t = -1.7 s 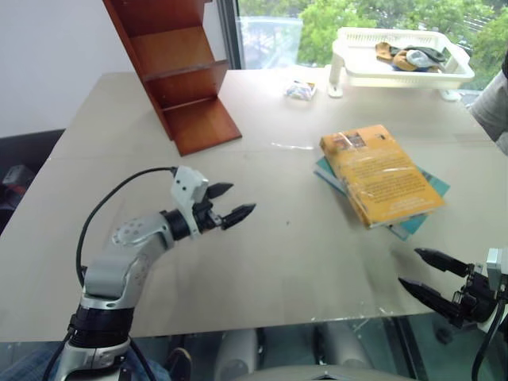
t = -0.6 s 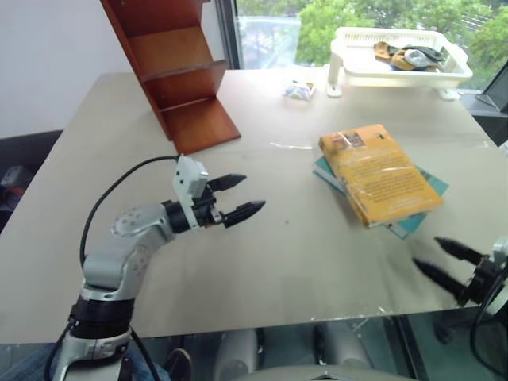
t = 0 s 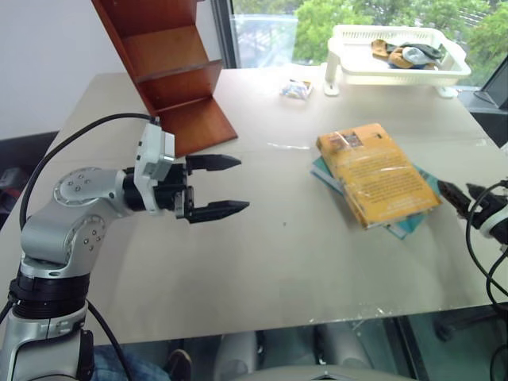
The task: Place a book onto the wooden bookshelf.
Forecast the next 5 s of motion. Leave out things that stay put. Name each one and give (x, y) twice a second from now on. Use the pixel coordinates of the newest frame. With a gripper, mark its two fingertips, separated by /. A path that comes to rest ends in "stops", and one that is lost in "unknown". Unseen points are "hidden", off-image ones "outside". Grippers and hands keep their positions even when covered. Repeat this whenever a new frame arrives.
orange book: (375, 173) (360, 175) (344, 177) (326, 179) (321, 179) (318, 179) (309, 182) (302, 185) (297, 188) (291, 191) (286, 195)
teal book: (380, 184) (365, 184) (350, 185) (333, 184) (329, 184) (324, 185) (316, 188) (311, 191) (309, 192) stops
left gripper: (241, 162)/(249, 203) (241, 168)/(250, 208) (241, 174)/(250, 212) (242, 179)/(251, 217) (239, 179)/(249, 217) (237, 178)/(247, 215) (236, 180)/(246, 217) (234, 181)/(245, 218) (225, 179)/(237, 215) (215, 177)/(229, 211) (210, 175)/(225, 209)
right gripper: (437, 181)/(466, 183) (416, 189)/(439, 189) (394, 196)/(412, 194) (371, 201)/(387, 197) (368, 196)/(386, 191) (363, 207)/(379, 193) (362, 230)/(371, 209) (364, 241)/(367, 216) (341, 216)/(348, 195) (318, 192)/(328, 174) (303, 179)/(315, 162)

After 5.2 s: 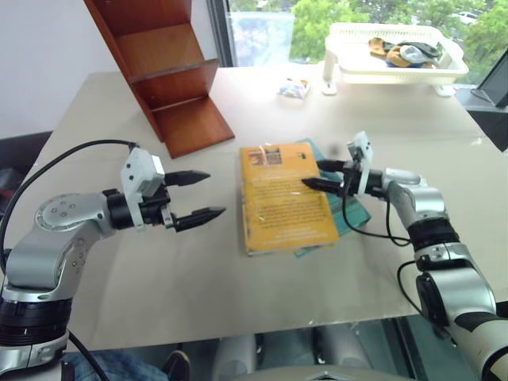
orange book: (284, 197) (287, 198) (287, 198) (287, 198) (290, 196) (280, 173) (322, 80) (298, 24) (254, 14) (209, 12) (185, 13)
left gripper: (210, 175)/(226, 208) (209, 183)/(227, 203) (239, 196)/(235, 203) (261, 197)/(254, 211) (267, 200)/(263, 207) (257, 181)/(253, 189) (289, 99)/(283, 106) (265, 42)/(260, 36) (230, 27)/(226, 17) (196, 20)/(194, 10) (175, 20)/(174, 9)
right gripper: (301, 180)/(313, 163) (321, 179)/(333, 161) (379, 198)/(385, 164) (397, 252)/(391, 202) (398, 248)/(392, 198) (457, 198)/(447, 157) outside outside outside outside outside

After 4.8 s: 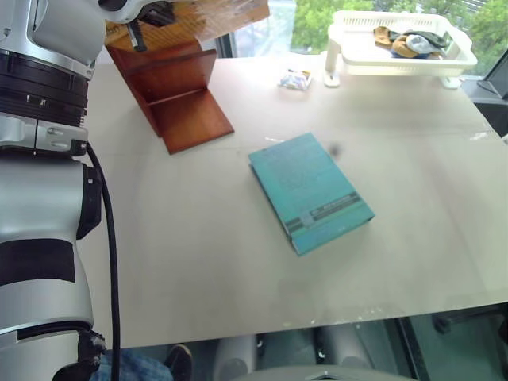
orange book: (187, 11) (183, 16) (179, 21) (196, 39) (206, 45) (206, 45) (202, 46) (197, 46) (192, 47) stops
left gripper: (178, 18)/(176, 7) (172, 24)/(170, 11) (166, 29)/(165, 16) (171, 48)/(165, 27) (178, 62)/(167, 29) (177, 59)/(166, 28) (168, 52)/(160, 30) (159, 51)/(151, 32) (149, 50)/(143, 34) (168, 67)/(165, 61) (203, 98)/(205, 106)

